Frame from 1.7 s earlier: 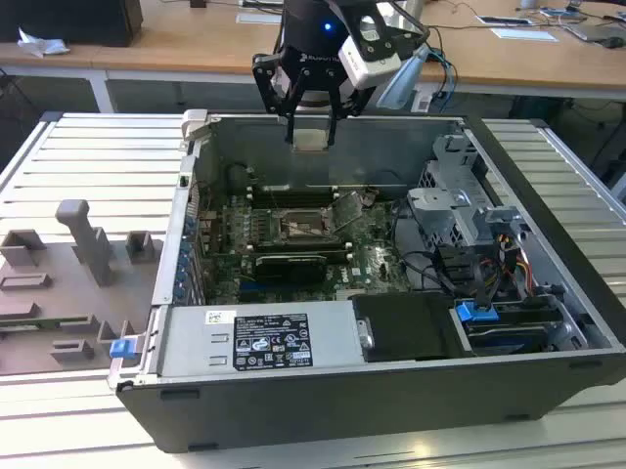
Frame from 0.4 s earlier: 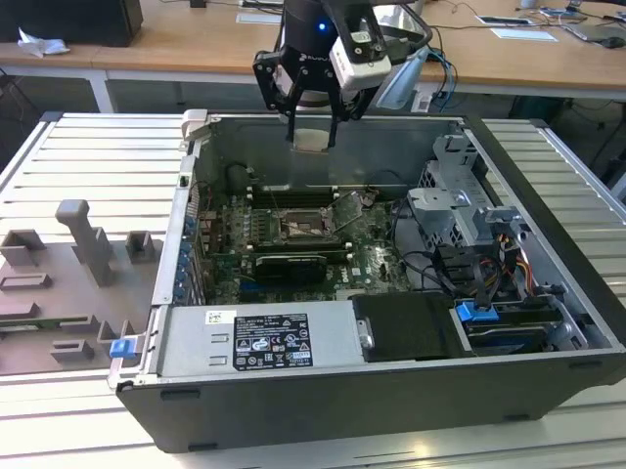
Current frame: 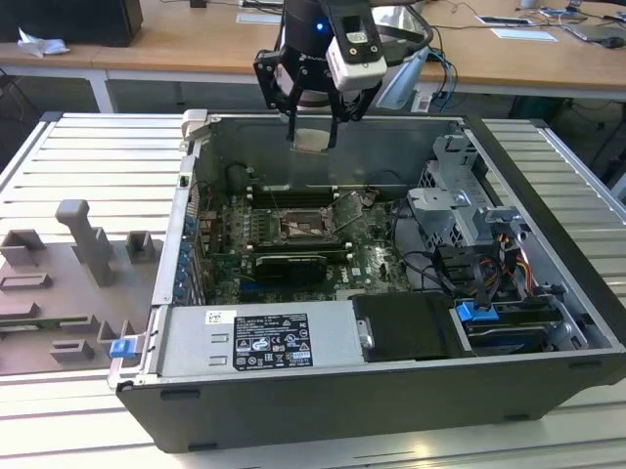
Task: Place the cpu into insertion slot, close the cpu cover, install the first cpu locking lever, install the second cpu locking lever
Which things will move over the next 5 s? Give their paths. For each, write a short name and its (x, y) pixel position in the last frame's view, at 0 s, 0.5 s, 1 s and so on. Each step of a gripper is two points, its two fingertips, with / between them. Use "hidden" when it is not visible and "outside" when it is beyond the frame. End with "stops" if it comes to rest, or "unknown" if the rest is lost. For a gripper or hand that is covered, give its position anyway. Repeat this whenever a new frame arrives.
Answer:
gripper: (329, 147)/(295, 142) (330, 147)/(296, 141) (330, 149)/(298, 141) (331, 150)/(299, 141) (331, 152)/(301, 141) (332, 153)/(302, 141) (332, 154)/(304, 141) (332, 155)/(305, 141) stops

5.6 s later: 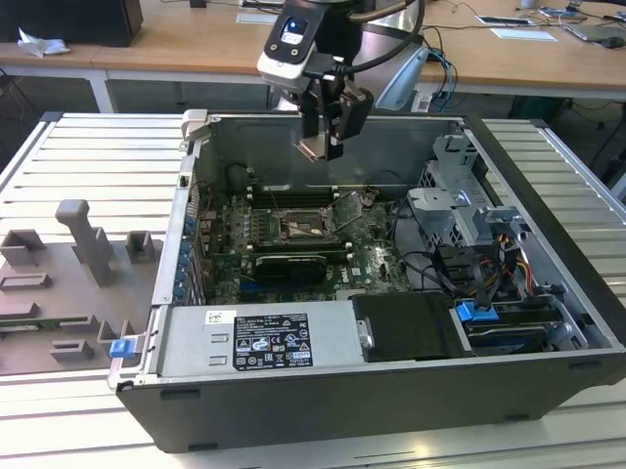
silver square CPU chip: (316, 147) (316, 149) (316, 152) (316, 154) (316, 158) (314, 166) (312, 174) (311, 182) (310, 189) (310, 193) (310, 198)
gripper: (331, 160)/(312, 142) (331, 161)/(313, 142) (330, 163)/(315, 143) (329, 165)/(317, 145) (327, 172)/(318, 152) (326, 181)/(319, 160) (324, 189)/(319, 168) (317, 198)/(312, 177) (316, 202)/(312, 180) (316, 207)/(312, 185) (316, 213)/(312, 192)

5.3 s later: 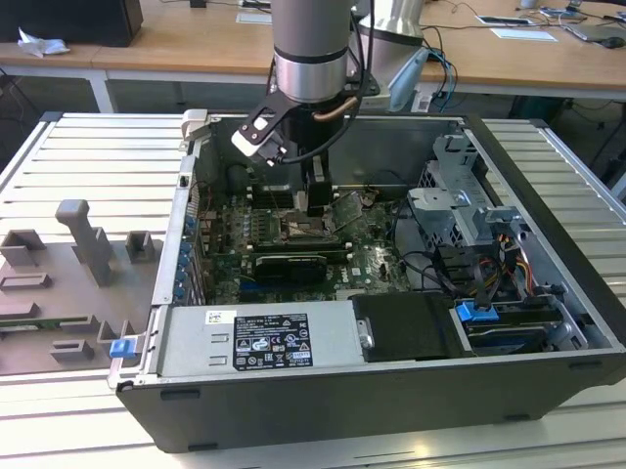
silver square CPU chip: (310, 201) (309, 205) (308, 208) (306, 211) (305, 214) (304, 218) (304, 221) stops
gripper: (316, 217)/(311, 195) (315, 221)/(311, 200) (313, 222)/(309, 201) (311, 224)/(307, 203) (310, 229)/(307, 209) (308, 232)/(305, 212) stops

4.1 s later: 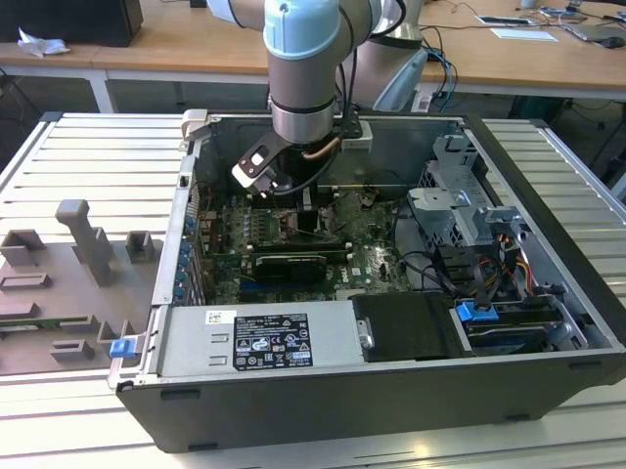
gripper: (307, 237)/(305, 217) (307, 238)/(305, 215) (307, 235)/(305, 212) (307, 231)/(305, 212) (306, 221)/(306, 219) (307, 217)/(307, 217) (308, 217)/(308, 216) (310, 214)/(310, 214) (313, 213)/(313, 212) (318, 213)/(318, 212) (319, 210)/(319, 210)

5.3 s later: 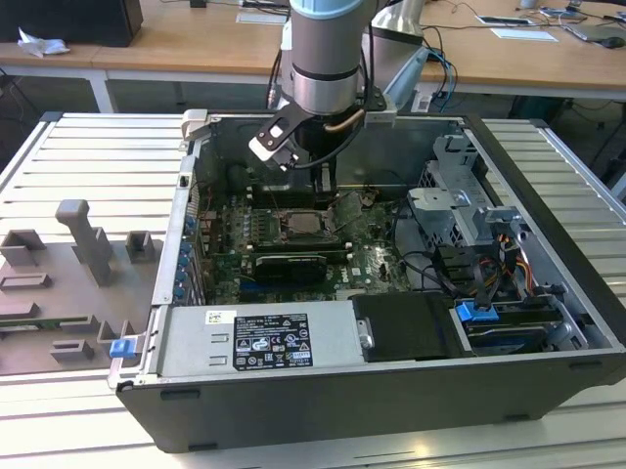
gripper: (321, 210)/(321, 210) (325, 205)/(325, 205) (330, 203)/(330, 202) (336, 203)/(336, 202) (340, 201)/(340, 201) (345, 201)/(345, 200) (347, 198)/(347, 198) (356, 197)/(356, 197) (360, 197)/(360, 197) (365, 197)/(365, 197) (366, 198)/(366, 197)

